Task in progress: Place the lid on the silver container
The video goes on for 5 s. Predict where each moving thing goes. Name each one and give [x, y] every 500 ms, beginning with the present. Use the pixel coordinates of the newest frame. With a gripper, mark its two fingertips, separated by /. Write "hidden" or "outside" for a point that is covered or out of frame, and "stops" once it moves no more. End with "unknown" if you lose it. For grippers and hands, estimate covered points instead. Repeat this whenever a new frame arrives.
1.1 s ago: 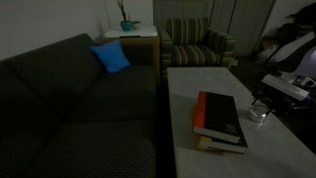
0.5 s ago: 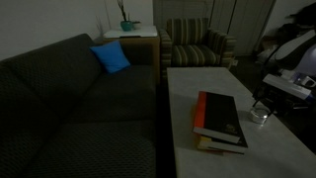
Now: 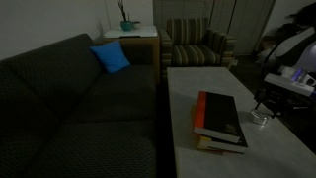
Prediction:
gripper: [272, 117]/[257, 110] [272, 116]/[257, 108] [270, 113]/[256, 105] [269, 111]/[255, 104] [268, 113]/[255, 105] [268, 113]/[254, 106] [269, 113]/[255, 105] [269, 114]/[255, 106] [273, 115]/[254, 104] [273, 115]/[254, 104] [273, 112]/[256, 100]

